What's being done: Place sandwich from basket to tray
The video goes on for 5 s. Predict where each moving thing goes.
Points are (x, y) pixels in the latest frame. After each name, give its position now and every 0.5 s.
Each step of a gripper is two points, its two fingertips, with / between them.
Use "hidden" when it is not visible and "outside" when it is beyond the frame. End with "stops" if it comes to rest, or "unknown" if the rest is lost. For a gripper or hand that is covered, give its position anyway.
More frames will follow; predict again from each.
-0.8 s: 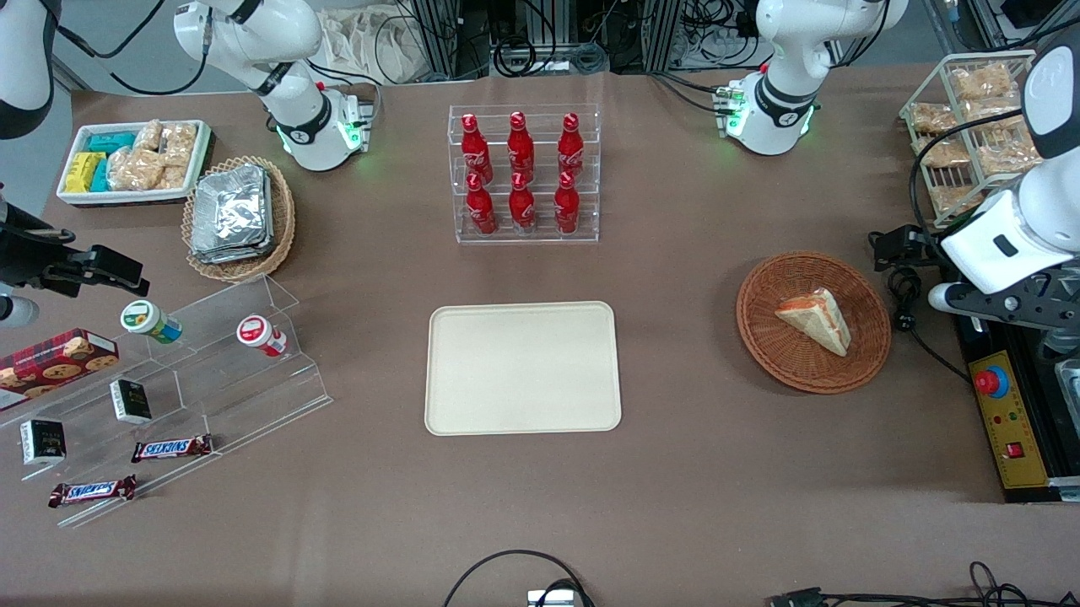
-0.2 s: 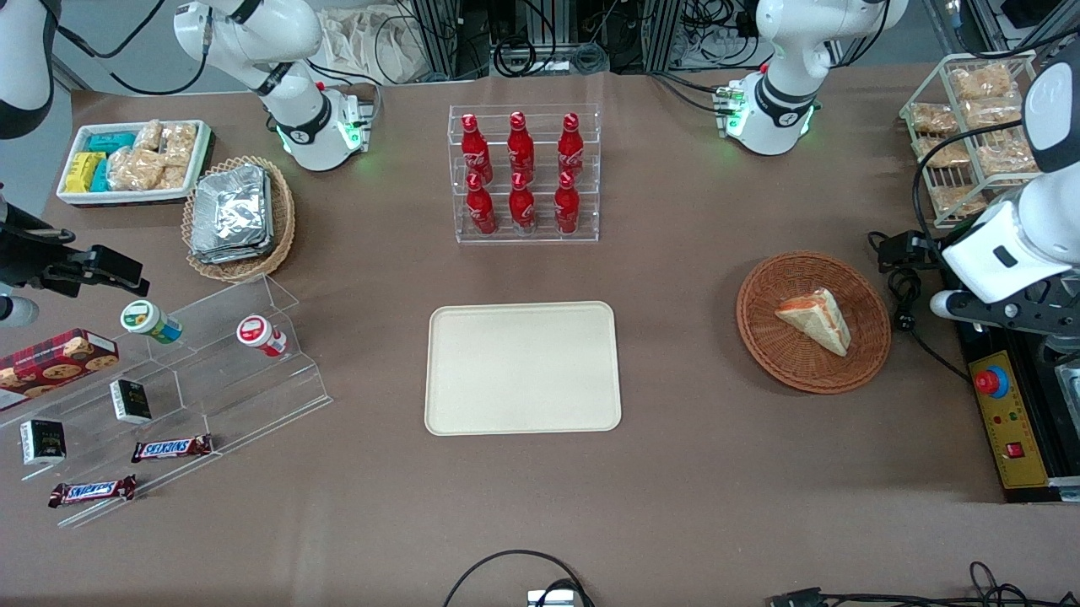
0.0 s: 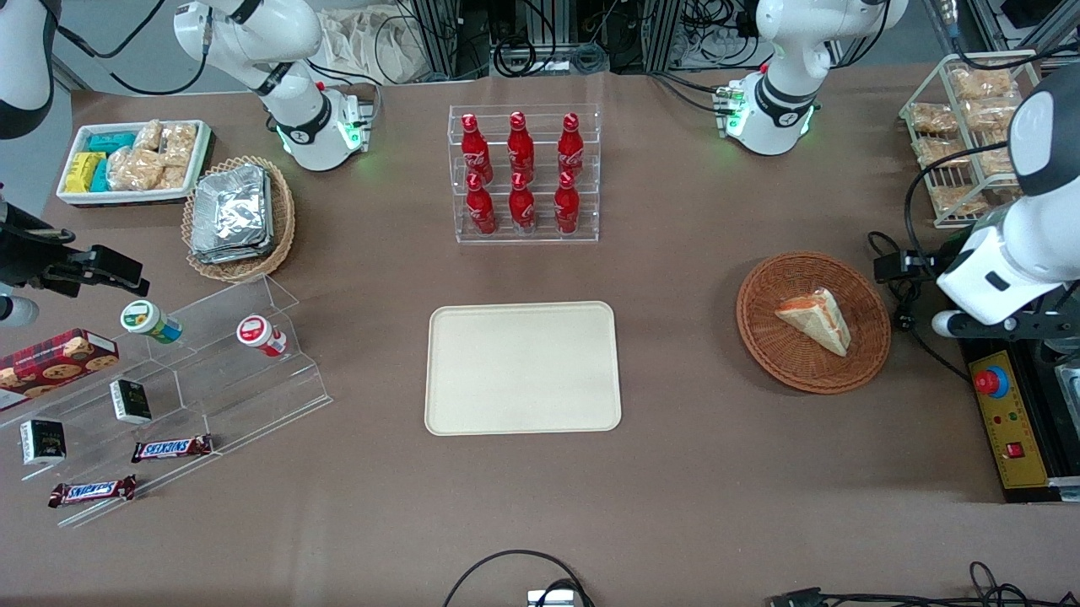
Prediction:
triangular sandwich: (815, 320) (815, 320) (815, 320) (815, 320) (815, 321) (815, 323) (778, 324) (692, 330) (603, 348) (597, 356) (597, 356)
gripper: (882, 277)/(948, 276) (864, 321)/(914, 300) (826, 325)/(859, 294) (816, 323)/(845, 290) (804, 326)/(828, 294) (810, 323)/(819, 309) (787, 317)/(795, 309) (687, 311)/(697, 306) (601, 327)/(611, 324) (589, 341)/(599, 339) (574, 347)/(615, 338)

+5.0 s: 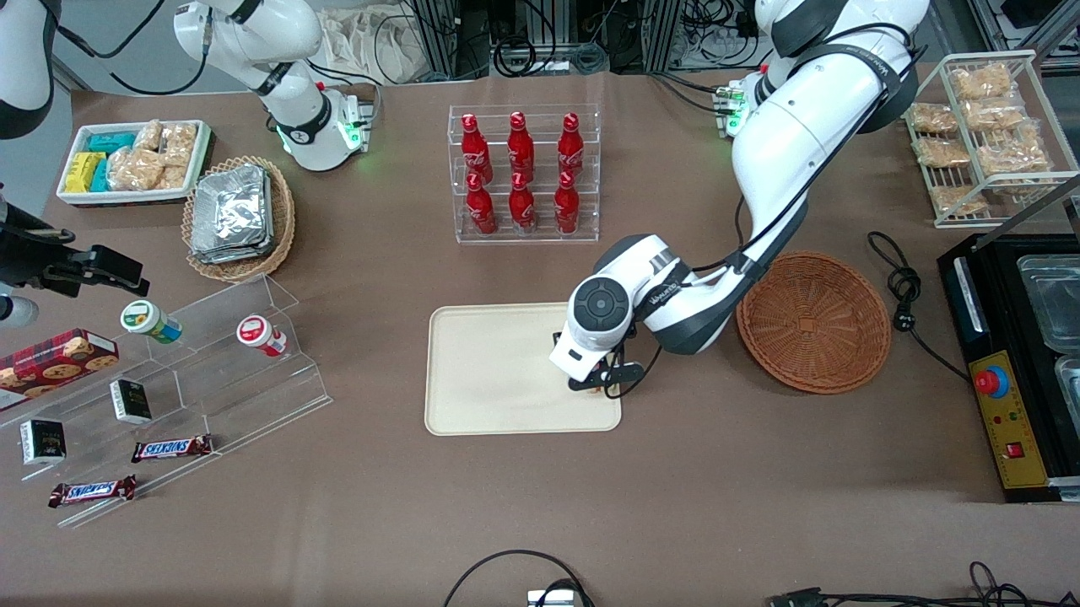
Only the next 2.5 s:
gripper: (574, 347)/(615, 338) (605, 350)/(651, 337) (647, 357)/(698, 337) (696, 350)/(747, 324) (768, 316)/(824, 296) (854, 277)/(917, 270)

